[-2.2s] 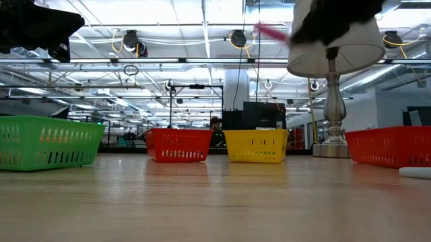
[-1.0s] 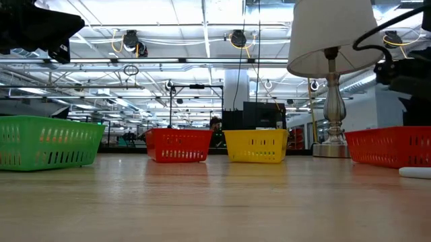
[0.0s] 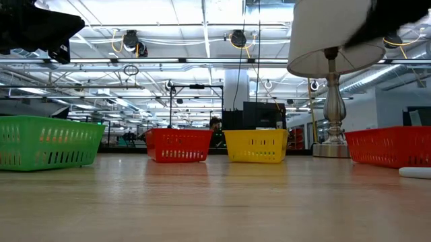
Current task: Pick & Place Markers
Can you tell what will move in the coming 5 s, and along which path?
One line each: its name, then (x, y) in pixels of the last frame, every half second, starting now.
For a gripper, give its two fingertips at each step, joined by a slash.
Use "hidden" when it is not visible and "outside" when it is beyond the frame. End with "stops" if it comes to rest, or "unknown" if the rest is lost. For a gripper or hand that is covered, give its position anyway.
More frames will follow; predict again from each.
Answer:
robot's left gripper: (82, 22)/(79, 19) (83, 23)/(79, 21) (83, 26)/(80, 24) (83, 27)/(80, 24) (80, 28)/(76, 24) (33, 25)/(33, 25) outside outside outside outside outside
robot's right gripper: (345, 60)/(345, 61) outside outside outside outside outside outside outside outside stops

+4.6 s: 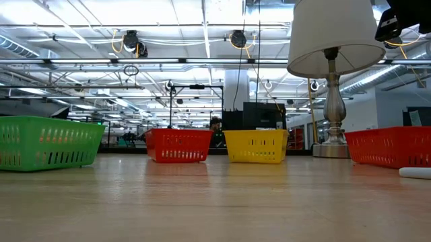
marker with dark blue cap: hidden hidden hidden (133, 12) (154, 79) (171, 107) hidden hidden hidden hidden hidden
robot's left gripper: outside outside outside (135, 3)/(133, 3) (153, 77)/(152, 78) (168, 109)/(166, 110) (172, 136)/(169, 138) (179, 105)/(171, 111) outside (88, 19)/(88, 18) (96, 42)/(96, 41)
robot's right gripper: outside outside outside outside outside outside outside outside outside outside (380, 1)/(380, 1)

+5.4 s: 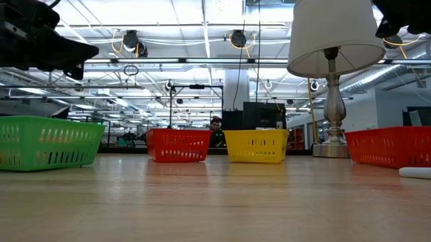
white marker with green cap: (426, 173) (426, 173) (426, 173) (426, 173) (426, 173) (426, 173) (426, 173) (426, 173) hidden hidden (357, 37)
robot's right gripper: (378, 5)/(378, 5) outside outside (382, 98)/(382, 97) (430, 163)/outside outside outside outside (372, 2)/(371, 6) outside outside

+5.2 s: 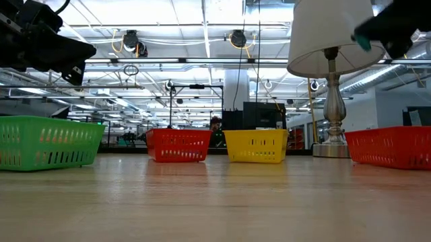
white marker with green cap: (357, 37) (393, 110) (397, 124) hidden hidden hidden hidden hidden hidden hidden hidden
robot's left gripper: (94, 54)/(91, 51) (94, 54)/(91, 51) (94, 54)/(91, 51) (95, 48)/(92, 46) (102, 45)/(102, 45) (105, 44)/(105, 44) (101, 54)/(101, 54) (103, 63)/(102, 62) stops
robot's right gripper: (357, 27)/(356, 29) (398, 119)/(399, 120) (409, 133)/(412, 136) (371, 83)/(366, 93) outside (353, 36)/(353, 36) (349, 54)/(349, 54) stops

